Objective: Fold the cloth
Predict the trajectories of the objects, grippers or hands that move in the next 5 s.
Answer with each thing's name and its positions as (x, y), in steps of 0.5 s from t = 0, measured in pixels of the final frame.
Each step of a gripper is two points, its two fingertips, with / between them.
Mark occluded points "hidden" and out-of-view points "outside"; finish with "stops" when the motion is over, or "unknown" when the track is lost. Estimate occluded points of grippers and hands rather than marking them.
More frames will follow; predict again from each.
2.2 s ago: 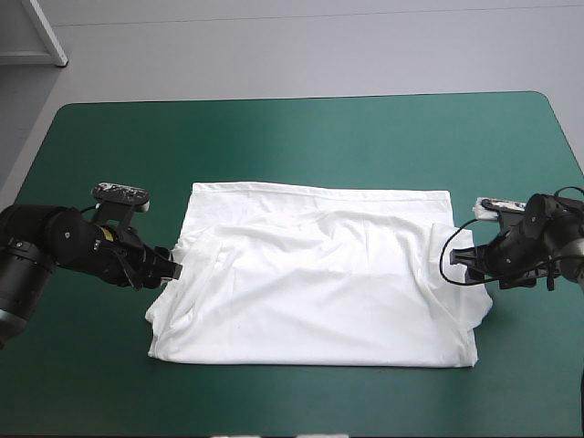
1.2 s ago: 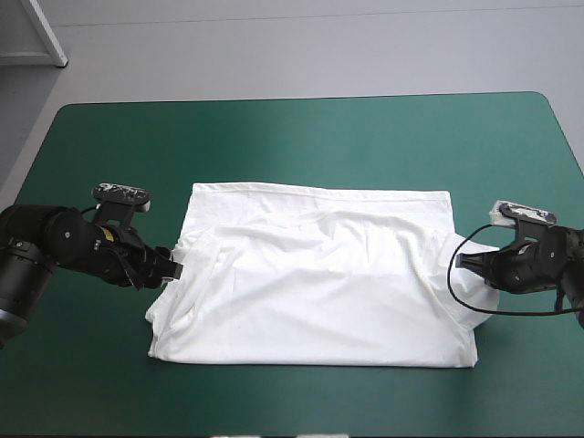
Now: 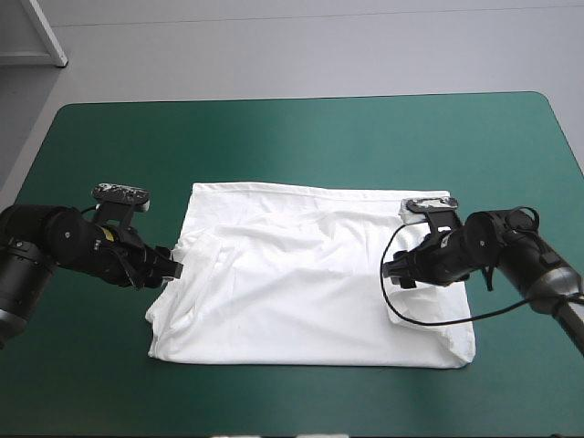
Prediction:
white cloth shirt: (315, 277) (315, 277) (315, 277) (315, 277) (316, 276) (316, 265) (316, 241) (317, 218) stops
left gripper: (168, 279)/(167, 255) (165, 312)/(165, 286) (167, 353)/(169, 327) (163, 355)/(165, 335) (162, 350)/(163, 342) (167, 317)/(167, 314) (177, 254)/(177, 250) (192, 193)/(193, 189) (198, 192)/(198, 188) (235, 199)/(228, 191) (272, 208)/(260, 199)
right gripper: (406, 287)/(405, 280) (445, 334)/(443, 308) (454, 368)/(451, 338) (446, 373)/(445, 346) (444, 366)/(445, 351) (453, 334)/(452, 330) (444, 268)/(443, 264) (430, 198)/(430, 194) (411, 197)/(429, 193) (430, 215)/(439, 200) (447, 228)/(448, 204)

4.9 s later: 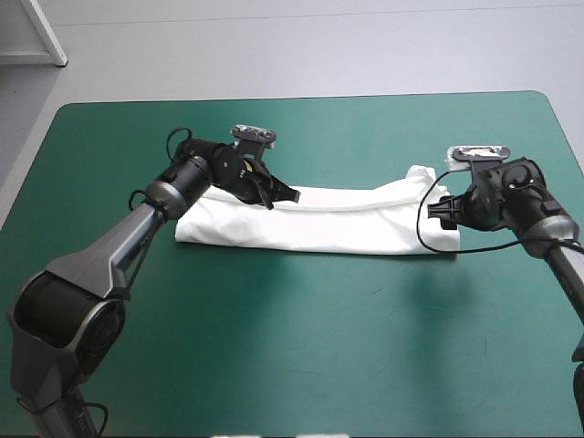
white cloth shirt: (318, 216) (318, 216) (318, 216) (317, 215) (310, 206) (298, 200) (286, 197) (274, 194) (238, 209) (214, 219) (214, 219)
left gripper: (265, 203)/(251, 193) (289, 220)/(283, 214) (297, 225)/(295, 222) (297, 225)/(295, 222) (297, 225)/(295, 222) (272, 229)/(269, 225) (234, 234)/(231, 231) (196, 240)/(193, 236) (160, 294)/(157, 290) (135, 329)/(134, 324) (133, 328)/(131, 323)
right gripper: (447, 229)/(448, 204) (446, 226)/(447, 203) (433, 224)/(436, 204) (425, 218)/(427, 207) (398, 182)/(398, 177) (367, 164)/(367, 159) (342, 161)/(342, 156) (317, 158)/(317, 153) (245, 179)/(240, 168) (240, 181)/(234, 168) (276, 202)/(290, 196)

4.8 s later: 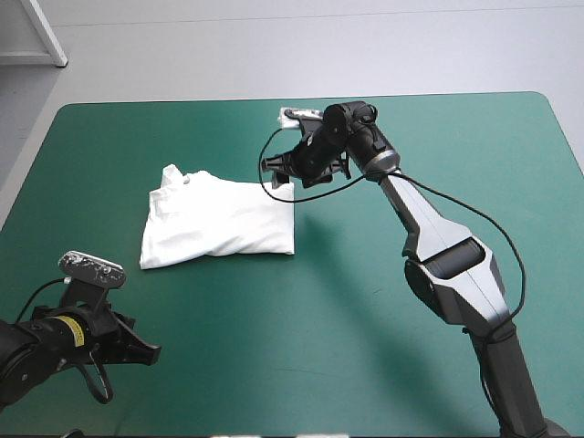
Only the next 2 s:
white cloth shirt: (214, 219) (213, 220) (296, 207) (379, 193) (442, 183)
right gripper: (276, 187)/(296, 180) (275, 230)/(279, 226) (359, 219)/(363, 216) (444, 208)/(447, 205) (506, 200)/(510, 197)

